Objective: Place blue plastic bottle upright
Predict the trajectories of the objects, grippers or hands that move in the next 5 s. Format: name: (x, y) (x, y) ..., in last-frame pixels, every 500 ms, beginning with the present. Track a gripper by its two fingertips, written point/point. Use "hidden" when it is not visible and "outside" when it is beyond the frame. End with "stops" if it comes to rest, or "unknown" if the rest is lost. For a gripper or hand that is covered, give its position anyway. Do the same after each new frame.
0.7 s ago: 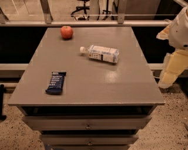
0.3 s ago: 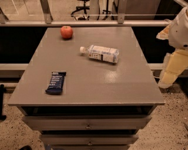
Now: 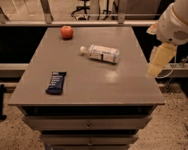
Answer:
clear plastic bottle with white cap: (101, 54) (101, 54) (101, 54) (101, 54) (101, 54) (102, 53) (102, 51) (103, 47) (104, 40) (106, 33) (109, 33)
robot gripper: (150, 77)/(148, 31) (122, 59)/(124, 25) (101, 51)/(107, 25) (88, 51)/(96, 29) (86, 56)/(94, 36) (87, 58)/(93, 40) (89, 56)/(94, 42) (91, 51)/(94, 40) (92, 41)/(95, 31) (95, 31)/(98, 22) (100, 31)/(103, 23)

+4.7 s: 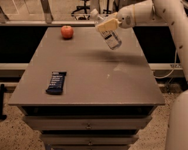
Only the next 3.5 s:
clear plastic bottle with white cap: (107, 31) (110, 34) (113, 38) (115, 41) stops
robot gripper: (97, 29)/(100, 21) (102, 32)/(105, 24) (108, 35)/(111, 28) (111, 37)/(115, 31) (112, 37)/(115, 31) (113, 43)/(116, 31) (119, 48)/(123, 31) (129, 54)/(132, 29)

